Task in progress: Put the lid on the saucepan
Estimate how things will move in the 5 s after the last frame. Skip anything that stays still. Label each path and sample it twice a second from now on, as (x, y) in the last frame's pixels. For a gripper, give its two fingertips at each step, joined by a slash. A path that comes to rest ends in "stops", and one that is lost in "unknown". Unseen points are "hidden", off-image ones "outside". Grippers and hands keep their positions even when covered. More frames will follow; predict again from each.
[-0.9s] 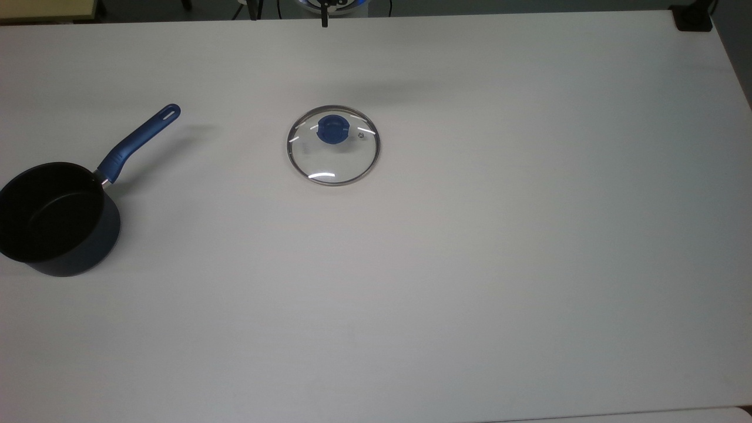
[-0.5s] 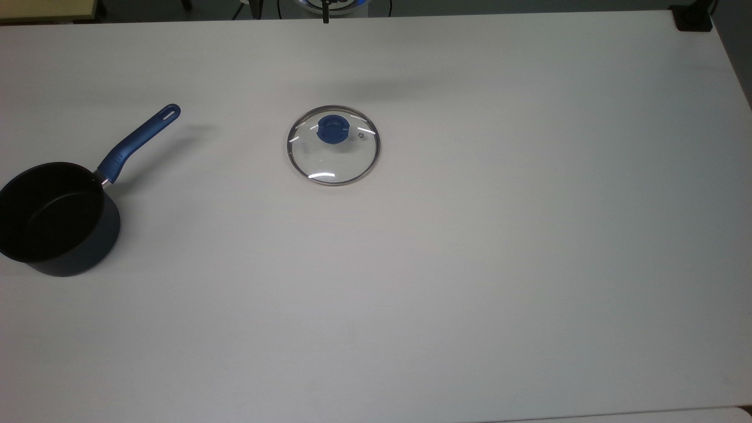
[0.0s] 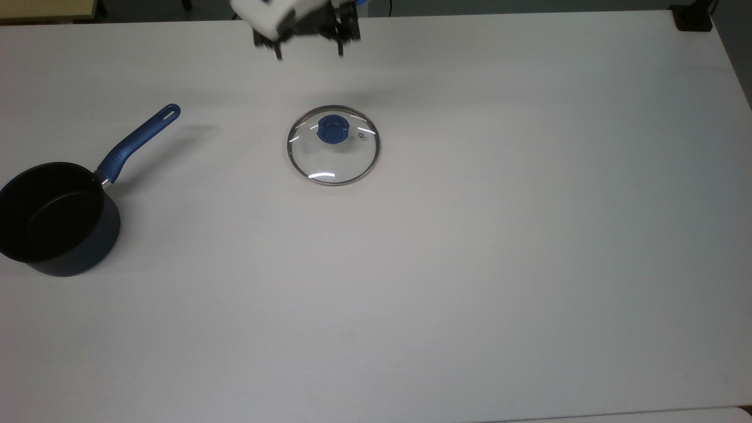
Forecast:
glass lid with blue knob: (334, 145) (334, 145) (334, 145) (334, 143) (333, 143) (322, 144) (231, 151) (73, 168) (43, 183) (33, 188) (40, 192)
gripper: (282, 50)/(338, 46) (308, 106)/(353, 101) (314, 122)/(350, 121) (317, 123)/(349, 122) (317, 121)/(350, 120) (310, 121)/(342, 121) (209, 126)/(246, 132) (54, 139)/(91, 151) (20, 158)/(56, 172) (16, 156)/(50, 170) (28, 164)/(62, 177)

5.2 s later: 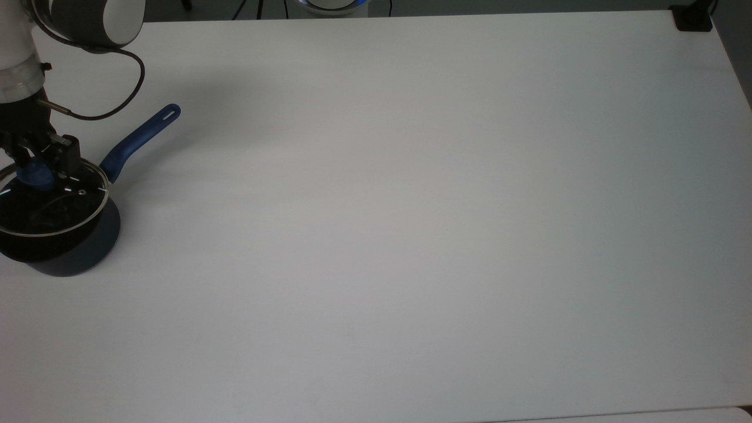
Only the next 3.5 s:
glass lid with blue knob: (43, 194) (39, 181) (28, 186) (34, 200) (46, 212) stops
gripper: (30, 165)/(64, 178) (24, 153)/(59, 165) (9, 160)/(45, 173) (16, 169)/(52, 182) (24, 176)/(69, 192) (31, 178)/(89, 196) (166, 108)/(230, 125) (256, 21)/(321, 29)

